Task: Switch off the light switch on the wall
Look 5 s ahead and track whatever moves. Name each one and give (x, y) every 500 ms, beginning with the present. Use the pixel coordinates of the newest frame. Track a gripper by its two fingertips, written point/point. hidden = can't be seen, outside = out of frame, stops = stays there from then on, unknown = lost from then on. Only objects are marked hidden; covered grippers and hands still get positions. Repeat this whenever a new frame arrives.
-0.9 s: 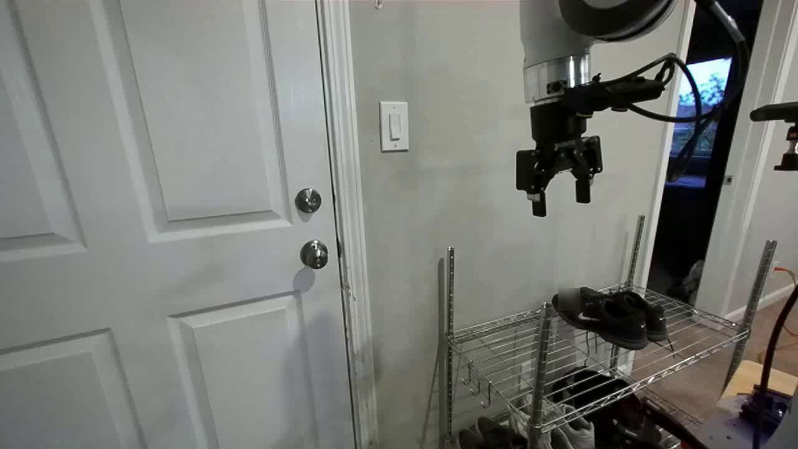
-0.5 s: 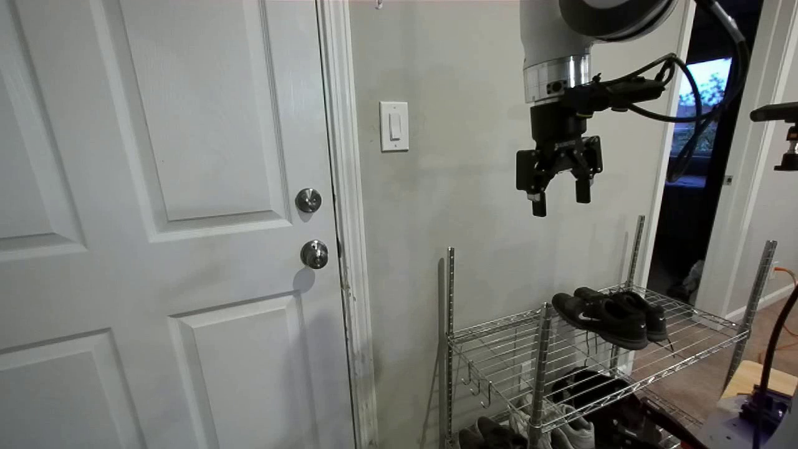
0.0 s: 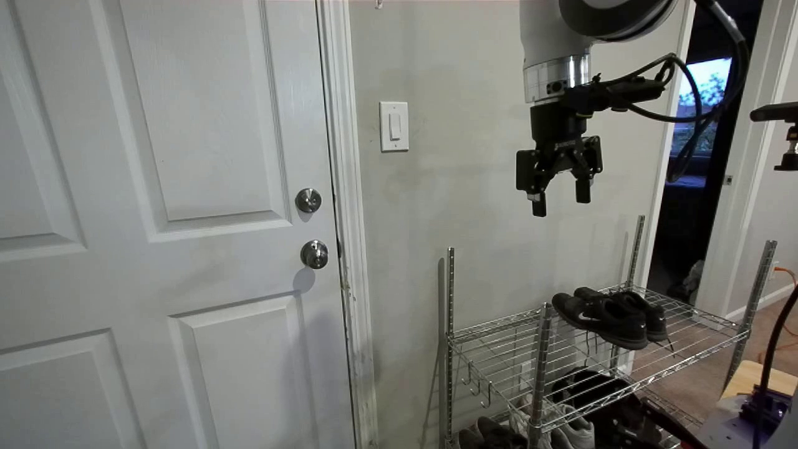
gripper: (582, 202)/(541, 215) (574, 204)/(534, 216) (550, 196)/(512, 208) (517, 187)/(482, 198) (480, 184)/(456, 190) (447, 183)/(439, 184) (429, 179)/(429, 179) (430, 169)/(430, 169) stops

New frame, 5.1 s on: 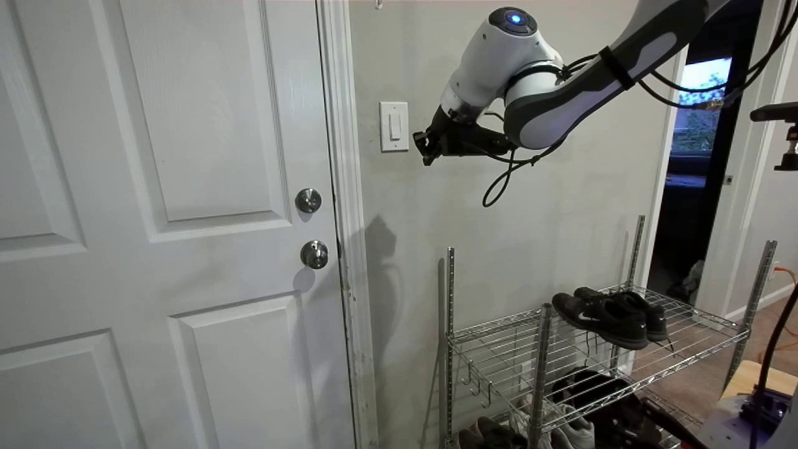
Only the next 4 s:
gripper: (427, 162)/(426, 162) (419, 149)/(419, 149) (410, 134)/(409, 134) (405, 141)/(404, 141) (405, 147)/(405, 147) (405, 146)/(405, 146) (402, 137)/(402, 137) (399, 137)/(399, 137) (395, 138)/(395, 138)

